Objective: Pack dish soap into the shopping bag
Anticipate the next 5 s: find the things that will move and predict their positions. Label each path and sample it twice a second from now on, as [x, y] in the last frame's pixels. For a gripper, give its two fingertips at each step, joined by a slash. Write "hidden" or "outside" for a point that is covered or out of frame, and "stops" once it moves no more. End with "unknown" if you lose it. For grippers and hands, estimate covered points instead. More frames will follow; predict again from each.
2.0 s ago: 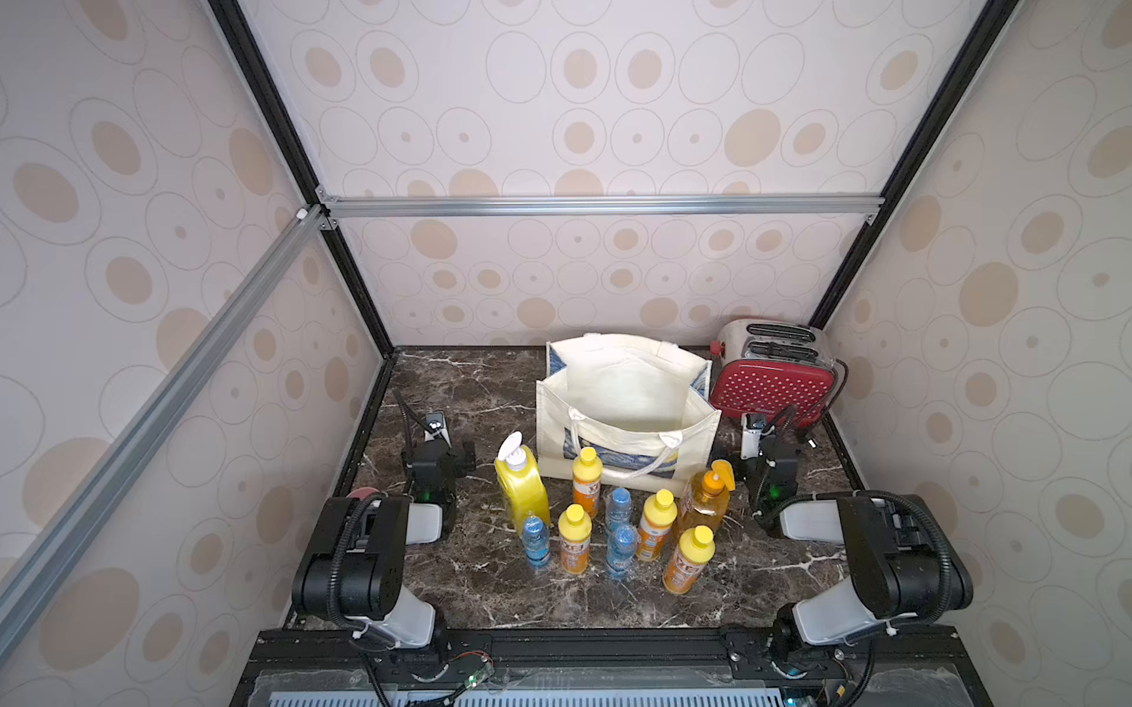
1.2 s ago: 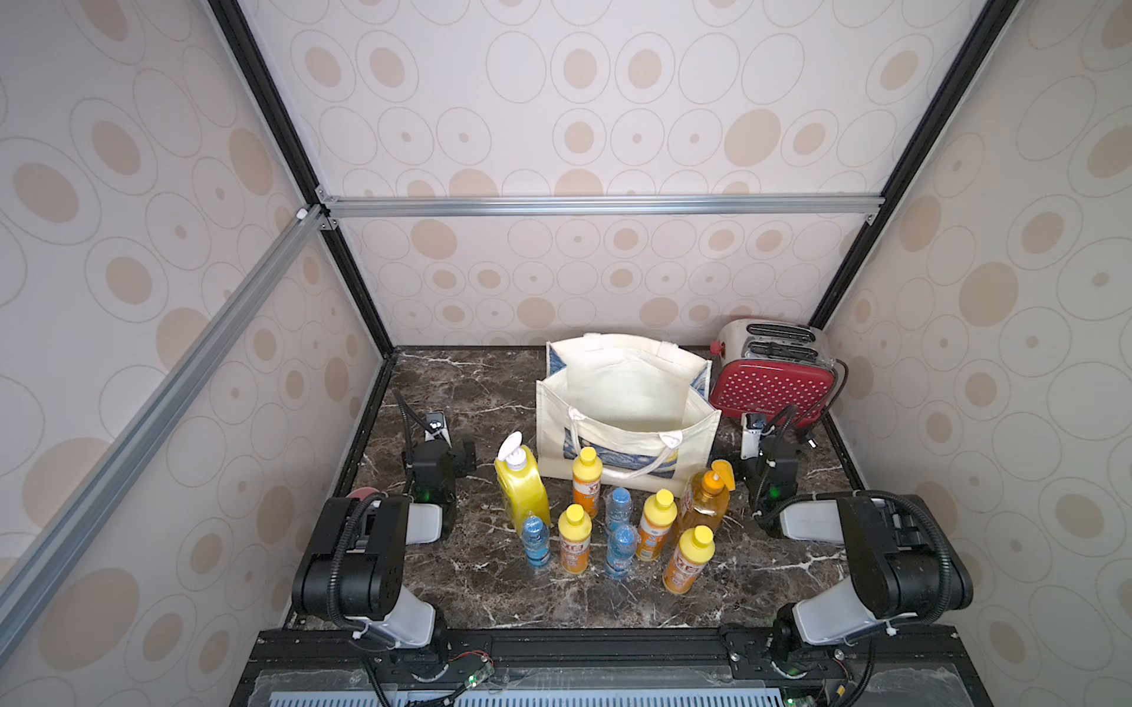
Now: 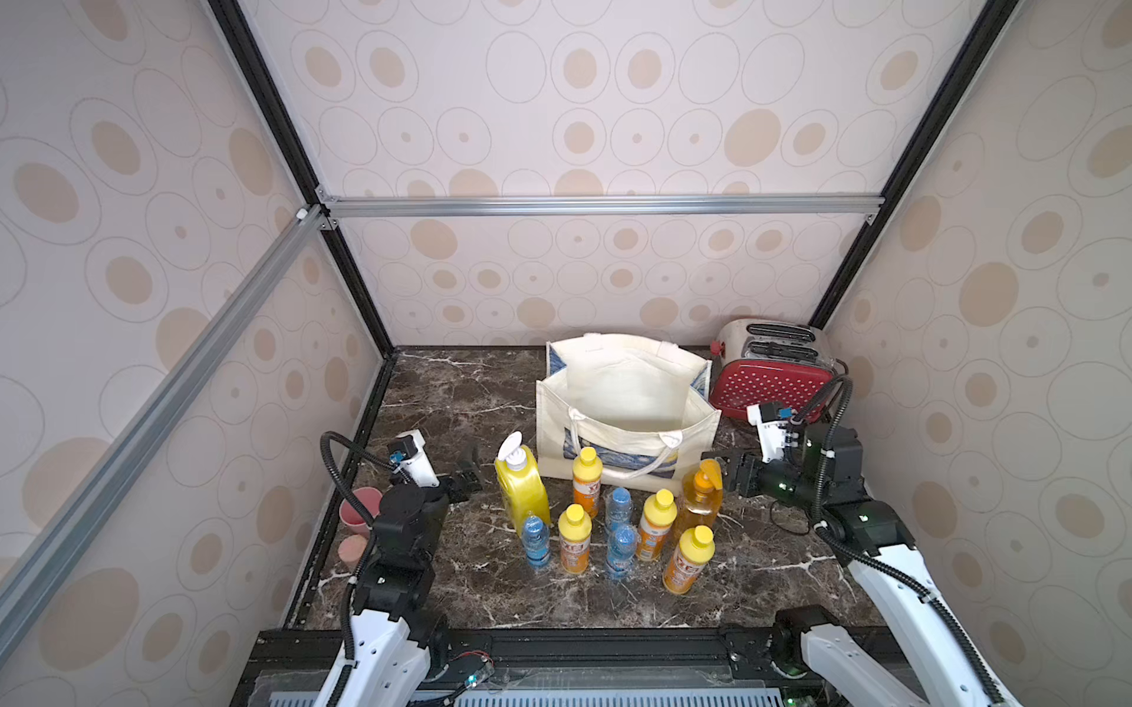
yellow dish soap bottle: [522, 486] [522, 486] [522, 486] [522, 486] [522, 486] [522, 486] [522, 487] [522, 487] [522, 488] [523, 484] [521, 457]
robot's right gripper: [704, 455]/[722, 452] [687, 453]/[709, 445] [707, 457]/[737, 449] [697, 453]/[724, 439] [570, 482]/[593, 452] [539, 469]/[562, 438] [509, 486]/[530, 457] [499, 465]/[521, 441] [499, 457]/[512, 445] [500, 455]/[512, 443] [490, 424]/[502, 412]

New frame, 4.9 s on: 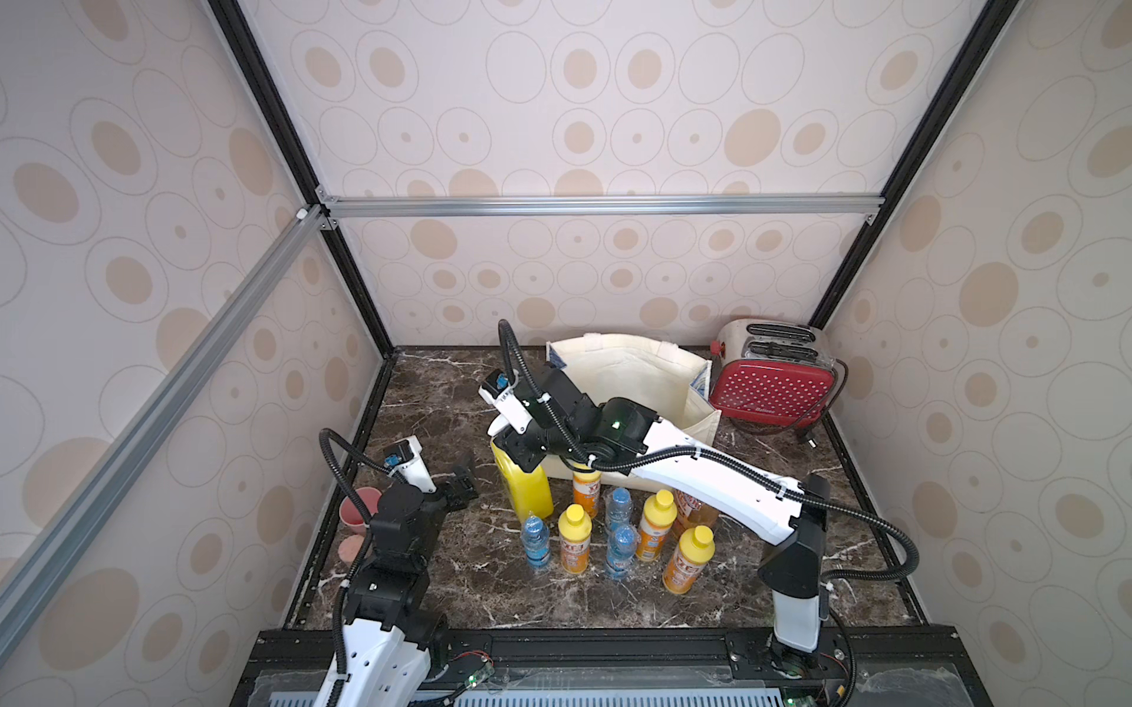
yellow dish soap bottle: [522, 470] [520, 403] [582, 352] [636, 329] [725, 352] [763, 410] [750, 452] [747, 464] stops
cream printed tote bag: [626, 414] [626, 414] [630, 405] [628, 395] [628, 390] [628, 389] [628, 389] [628, 389] [628, 389] [640, 389] [624, 387]
robot's left gripper: [429, 464]/[470, 452] [441, 436]/[483, 426] [476, 379]/[514, 375] [492, 379]/[530, 375] [501, 365]/[538, 360] [506, 355]/[543, 350] [512, 354]/[548, 350] [525, 344]/[560, 339] [544, 368]/[575, 362] [568, 374]/[569, 374] [556, 363]/[557, 363]
robot's right gripper: [493, 438]/[505, 426] [499, 359]/[513, 347] [572, 293]/[588, 285] [614, 263]/[631, 256] [731, 283]/[751, 277] [770, 350]/[789, 348] [754, 423]/[771, 421] [752, 423]/[771, 422] [754, 411]/[794, 410] [758, 413]/[799, 410] [750, 416]/[785, 411]

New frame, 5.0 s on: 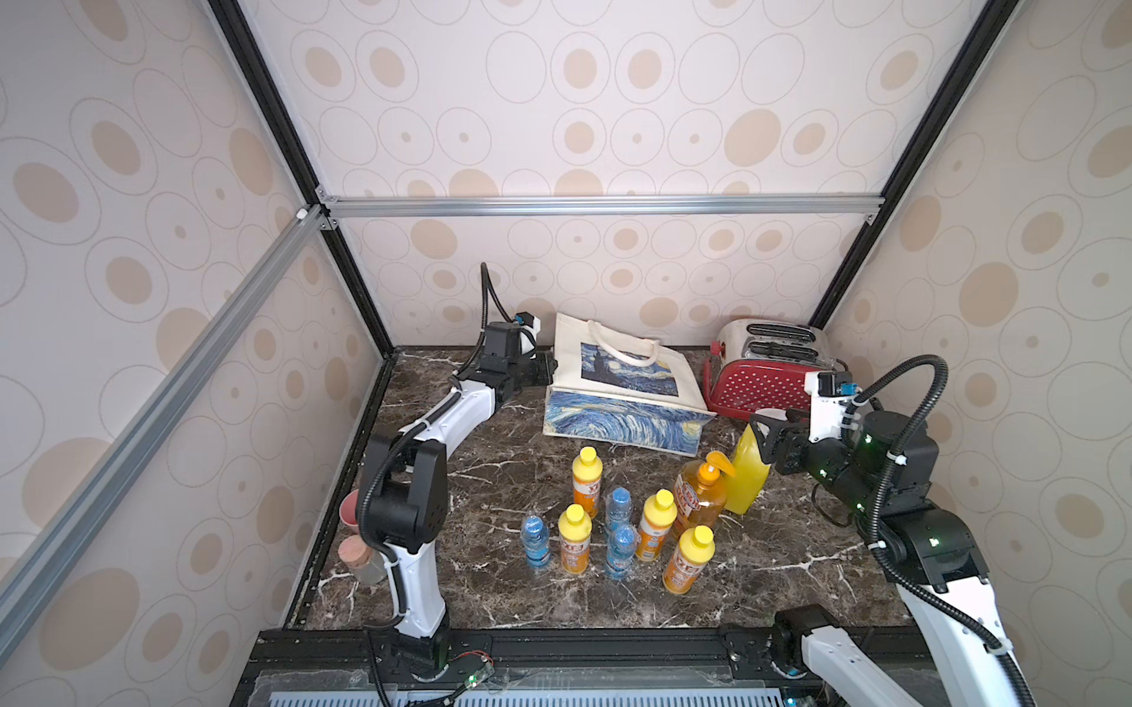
cream printed tote bag: [624, 387] [600, 387] [603, 388] [605, 389] [605, 387] [605, 385] [623, 375] [619, 406] stops
robot's left gripper: [556, 363]/[557, 363] [542, 359]/[543, 359] [550, 358]/[552, 359] [550, 357]/[552, 358] [550, 357]/[552, 357] [549, 358]/[550, 358] [537, 366]/[559, 374] [500, 336]/[543, 340] [488, 326]/[525, 319] [517, 337]/[553, 324] [559, 360]/[580, 357]
robot's right gripper: [750, 416]/[785, 411] [714, 406]/[741, 400] [611, 353]/[637, 338] [585, 343]/[615, 327] [596, 351]/[614, 342] [606, 348]/[606, 347] [616, 295]/[617, 294] [609, 338]/[610, 337] [625, 380]/[625, 379] [636, 399]/[637, 398] [636, 401]/[637, 400]

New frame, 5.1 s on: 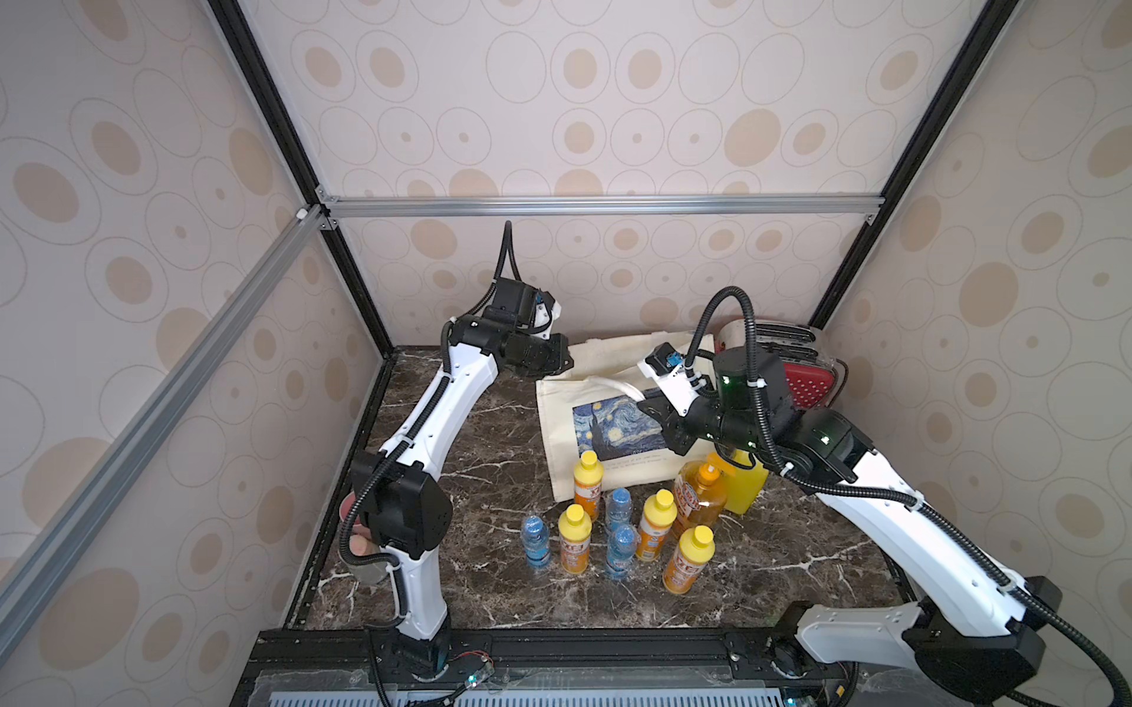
cream printed tote bag: [626, 410] [628, 385] [607, 368] [607, 378] [606, 382] stops
robot's left gripper: [568, 363]/[572, 363] [564, 331]/[565, 331] [549, 336]/[551, 336] [539, 363]/[541, 363] [544, 367]/[545, 367] [531, 360]/[532, 360] [505, 353]/[539, 347] [529, 349]/[545, 348] [510, 359]/[553, 358] [529, 366]/[535, 366] [530, 365]/[532, 365]
robot's right gripper: [636, 403]/[637, 402] [638, 394]/[639, 393] [626, 408]/[637, 396] [675, 377]/[715, 361] [653, 345]/[691, 334] [687, 352]/[687, 352] [690, 363]/[691, 363] [685, 363]/[692, 362] [684, 365]/[695, 363] [684, 365]/[696, 363] [683, 357]/[711, 350]

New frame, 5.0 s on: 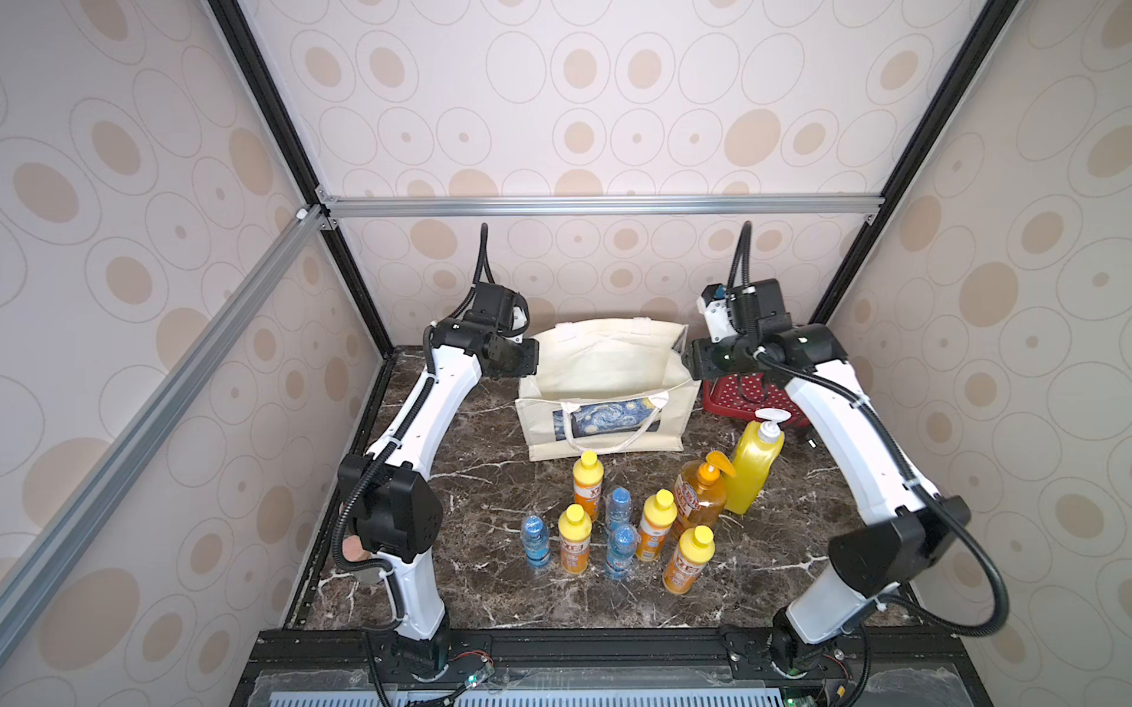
yellow dish soap bottle: [752, 463] [752, 463] [750, 463] [747, 463] [745, 462] [749, 466] [755, 440] [748, 405] [707, 368] [663, 340] [637, 325]
robot's left gripper: [530, 365]/[532, 365] [534, 362]/[535, 362] [537, 363]/[539, 363] [538, 364]/[539, 364] [538, 364]/[540, 364] [539, 364]/[541, 364] [542, 365]/[544, 365] [547, 366]/[549, 366] [557, 366]/[558, 366] [566, 368]/[567, 368] [570, 371]/[572, 371]
robot's right gripper: [683, 357]/[712, 350] [754, 412]/[801, 406] [746, 453]/[785, 450] [746, 434]/[779, 435] [749, 421]/[766, 422] [749, 425]/[766, 424] [761, 402]/[780, 399] [757, 363]/[777, 359] [712, 320]/[729, 314] [666, 287]/[681, 281] [637, 266]/[652, 261]

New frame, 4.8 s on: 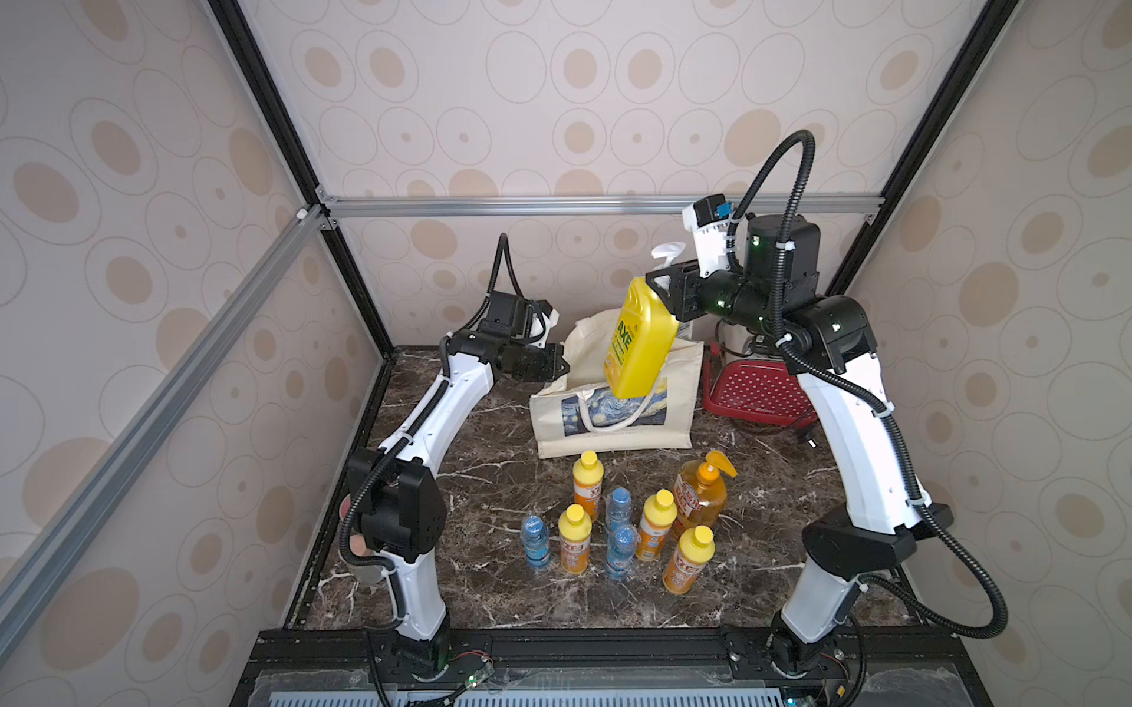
yellow dish soap bottle: [644, 329] [626, 318] [614, 339] [603, 359] [605, 385] [611, 395] stops
cream printed tote bag: [617, 385] [619, 385] [625, 388] [631, 390] [644, 396] stops
robot's left gripper: [568, 369]/[569, 369] [571, 372]/[573, 372] [575, 373]/[577, 373] [578, 368]/[580, 368] [579, 368]/[580, 368] [579, 368]/[581, 367] [577, 367]/[581, 367] [550, 372]/[574, 372] [545, 380]/[565, 379] [571, 382]/[577, 382] [576, 381]/[577, 381]
robot's right gripper: [645, 274]/[660, 269] [627, 263]/[642, 258] [627, 246]/[642, 241] [599, 299]/[612, 293] [597, 377]/[610, 370] [604, 375]/[617, 369] [590, 343]/[623, 330] [608, 351]/[646, 336] [608, 383]/[640, 370] [608, 378]/[629, 371] [606, 370]/[620, 366]

